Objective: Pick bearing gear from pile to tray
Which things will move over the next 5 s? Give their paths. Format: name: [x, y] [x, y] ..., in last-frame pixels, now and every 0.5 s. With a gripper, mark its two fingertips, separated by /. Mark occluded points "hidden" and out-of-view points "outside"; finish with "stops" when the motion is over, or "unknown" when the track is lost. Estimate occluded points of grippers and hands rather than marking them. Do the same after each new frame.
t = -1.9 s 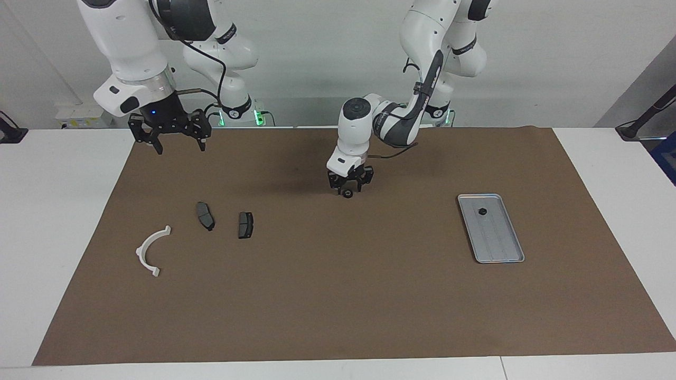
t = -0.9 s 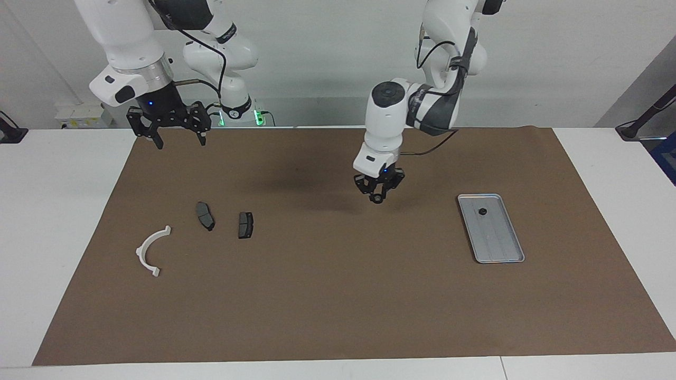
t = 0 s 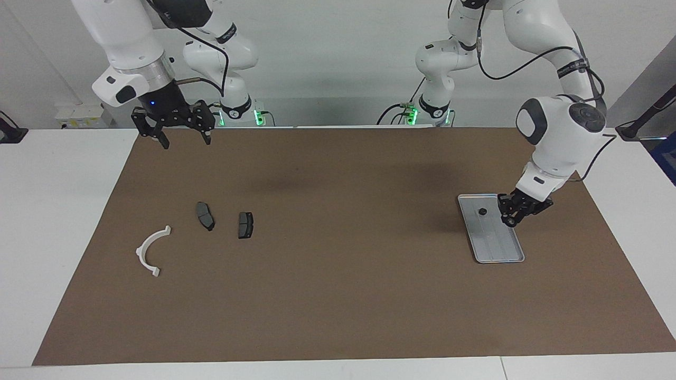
small black bearing gear: [509, 222] [497, 234] [497, 238] stops
robot's left gripper: [506, 220]/[517, 220] [494, 235]/[505, 235] [495, 238]/[505, 238] [493, 239]/[503, 239] [490, 239]/[505, 239] [492, 228]/[521, 228] [498, 223]/[527, 223] [487, 204]/[519, 203] [471, 163]/[505, 161] [476, 143]/[510, 141] [485, 137]/[519, 134]

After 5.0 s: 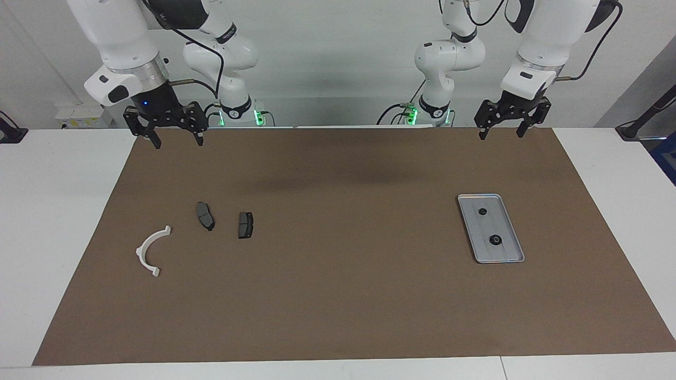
robot's left gripper: [485, 137]/[519, 134] [502, 137]/[537, 133] [494, 146]/[530, 144] [473, 144]/[509, 146] [480, 145]/[517, 147] [502, 148]/[538, 147] [513, 149]/[548, 147] [507, 148]/[543, 147] [505, 147]/[541, 147] [503, 141]/[539, 142] [494, 139]/[531, 142]

